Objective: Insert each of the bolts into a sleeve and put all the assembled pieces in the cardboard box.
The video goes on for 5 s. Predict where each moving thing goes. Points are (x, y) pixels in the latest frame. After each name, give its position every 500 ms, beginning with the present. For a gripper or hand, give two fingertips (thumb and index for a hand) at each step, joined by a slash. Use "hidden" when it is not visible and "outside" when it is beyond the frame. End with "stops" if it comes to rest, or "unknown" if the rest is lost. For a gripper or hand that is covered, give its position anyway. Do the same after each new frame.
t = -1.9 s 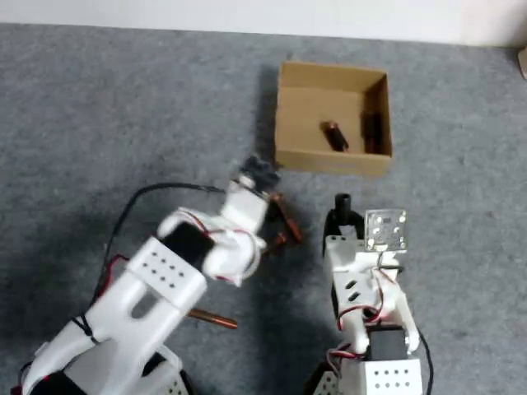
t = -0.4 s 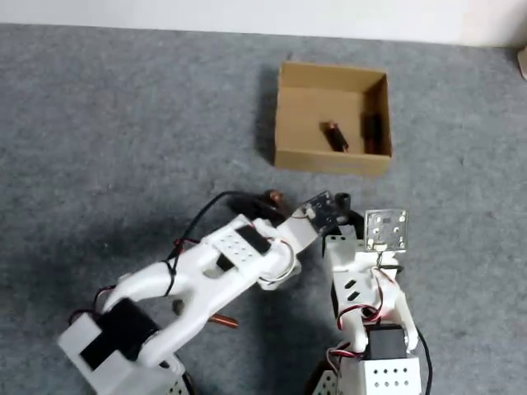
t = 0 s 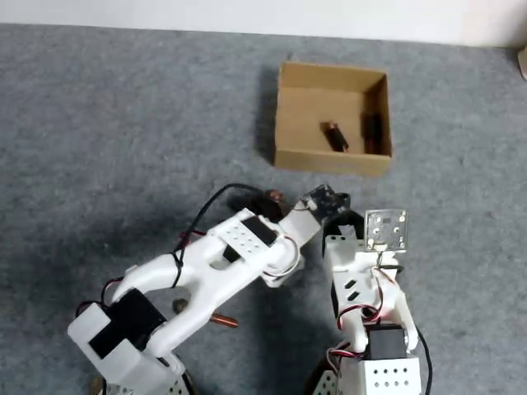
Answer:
copper bolt: hidden hidden (263, 251) hidden (263, 251) (263, 251) hidden (260, 181) (264, 162) (268, 156) (272, 163)
black sleeve: (343, 207) (343, 207) (343, 207) (343, 207) (343, 207) (343, 207) (343, 207) (343, 207) (311, 208) (296, 206) (292, 206)
left gripper: (265, 241)/(285, 263) (259, 235)/(276, 255) (245, 230)/(263, 247) (255, 239)/(273, 258) (258, 238)/(272, 254) (262, 238)/(271, 251) (260, 221)/(269, 231) (257, 169)/(270, 176) (258, 153)/(273, 155) (262, 146)/(278, 146) (265, 152)/(281, 152)
right gripper: (333, 211)/(352, 211) (333, 211)/(352, 211) (333, 211)/(352, 211) (333, 211)/(352, 211) (333, 211)/(352, 211) (333, 211)/(352, 211) (333, 211)/(352, 211) (333, 211)/(352, 211) (302, 213)/(320, 211) (287, 211)/(305, 207) (283, 211)/(301, 206)

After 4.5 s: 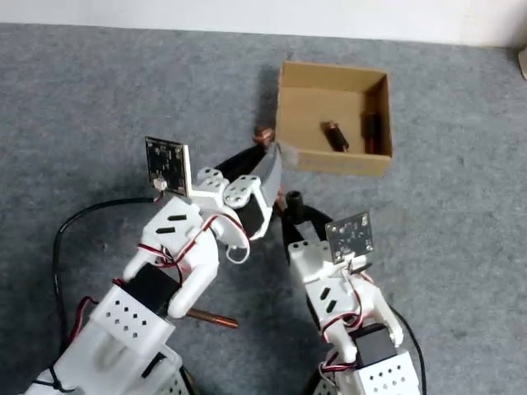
copper bolt: (268, 156) (272, 163) (275, 169) (278, 177) (282, 187) (294, 201) (299, 208) (305, 208) (321, 167) (332, 112) hidden
black sleeve: (296, 206) (292, 206) (289, 206) (287, 206) (287, 207) (294, 201) (297, 203) (303, 203) (319, 163) (330, 109) hidden
left gripper: (262, 146)/(278, 146) (265, 152)/(281, 152) (269, 158)/(284, 158) (272, 165)/(287, 165) (276, 175)/(292, 175) (280, 180)/(318, 188) (277, 187)/(323, 201) (213, 160)/(230, 162) (196, 156)/(207, 154) (190, 155)/(203, 153) (190, 154)/(199, 152)
right gripper: (287, 211)/(305, 207) (283, 211)/(301, 206) (280, 211)/(298, 206) (278, 211)/(296, 206) (279, 211)/(296, 206) (287, 210)/(306, 204) (289, 209)/(308, 205) (294, 208)/(313, 204) (309, 170)/(329, 166) (325, 117)/(345, 115) (338, 114)/(356, 114)

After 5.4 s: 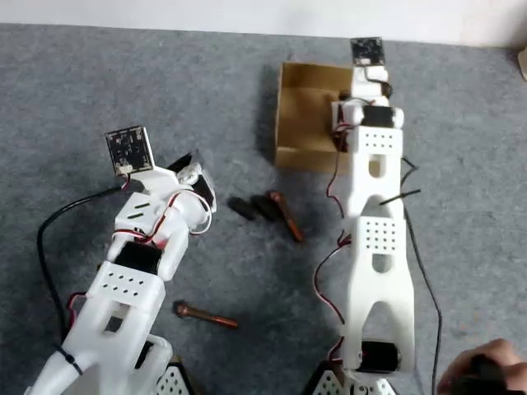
left gripper: (190, 154)/(199, 152) (190, 154)/(199, 152) (190, 154)/(199, 152) (190, 154)/(201, 152) (194, 155)/(203, 154) (204, 166)/(214, 167) (176, 188)/(187, 189) (149, 210)/(160, 211) (142, 214)/(154, 215) (138, 214)/(148, 215) (136, 214)/(147, 214)
right gripper: (346, 119)/(364, 119) (348, 123)/(376, 123) (348, 106)/(378, 106) (380, 55)/(428, 59) (439, 43)/(524, 56) (421, 170)/(503, 179) (367, 197)/(430, 196) (312, 223)/(357, 214) (279, 237)/(320, 221) (268, 232)/(304, 214) (262, 224)/(296, 207)
human hand: (445, 393)/(443, 380) (438, 390)/(448, 365) outside outside outside outside outside outside outside outside outside

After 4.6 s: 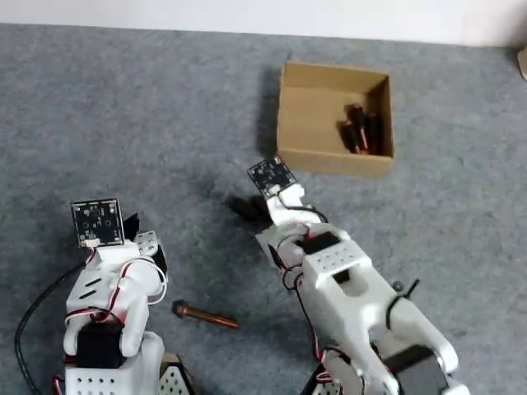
right gripper: (266, 230)/(301, 213) (261, 222)/(295, 205) (256, 214)/(288, 197) (250, 210)/(281, 194) (249, 215)/(278, 199) (239, 221)/(268, 204) (236, 224)/(263, 206) (233, 226)/(258, 208) (233, 226)/(256, 208) (238, 220)/(257, 206) (243, 215)/(259, 204)

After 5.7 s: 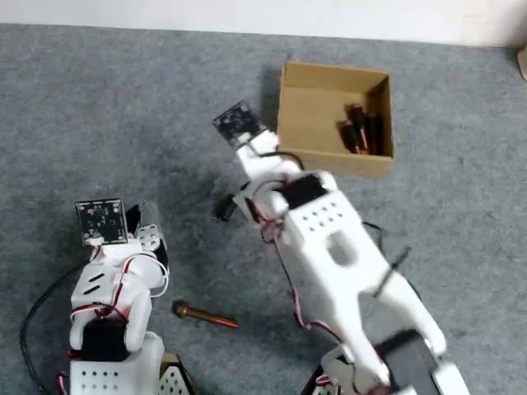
copper bolt: hidden (278, 219) (278, 219) (278, 219) (278, 219) (277, 221) (276, 223) (276, 223) (276, 223) (272, 242) (259, 244)
black sleeve: (252, 191) (303, 195) (325, 211) (337, 215) (344, 215) (348, 215) (349, 215) (348, 217) (348, 217) (348, 217) (336, 219)
left gripper: (138, 204)/(151, 203) (159, 199)/(172, 199) (202, 195)/(216, 193) (233, 199)/(251, 192) (254, 211)/(274, 201) (260, 217)/(279, 206) (258, 216)/(276, 206) (254, 217)/(270, 205) (255, 216)/(267, 206) (261, 225)/(273, 222) (252, 226)/(266, 227)
right gripper: (246, 197)/(263, 188) (294, 200)/(312, 194) (315, 216)/(334, 211) (327, 218)/(346, 215) (334, 218)/(353, 216) (338, 217)/(357, 216) (339, 217)/(358, 216) (338, 219)/(357, 218) (338, 220)/(357, 218) (338, 220)/(357, 218) (327, 222)/(346, 220)

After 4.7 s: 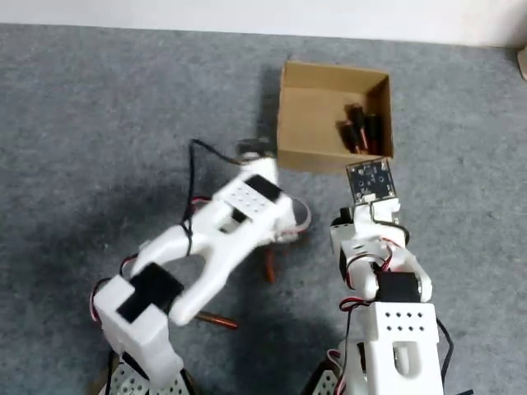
copper bolt: (270, 251) (251, 239) (232, 226) (223, 222) (217, 192) (243, 193) (253, 199) (247, 197) (247, 201) (243, 201) (242, 202)
black sleeve: (348, 217) (329, 221) (311, 225) (308, 223) (285, 221) (270, 226) (270, 227) (272, 231) (270, 232) (262, 234) (258, 235)
left gripper: (263, 230)/(277, 230) (245, 223)/(259, 225) (227, 216)/(241, 220) (217, 211)/(232, 216) (204, 176)/(223, 177) (225, 180)/(247, 178) (233, 186)/(256, 183) (226, 182)/(248, 179) stops
right gripper: (338, 220)/(357, 218) (320, 224)/(338, 221) (302, 228)/(320, 223) (298, 225)/(317, 219) (275, 221)/(294, 213) (261, 226)/(278, 216) (261, 227)/(279, 218) (262, 232)/(280, 222) (260, 233)/(278, 222) (252, 235)/(269, 224) (247, 237)/(263, 225)

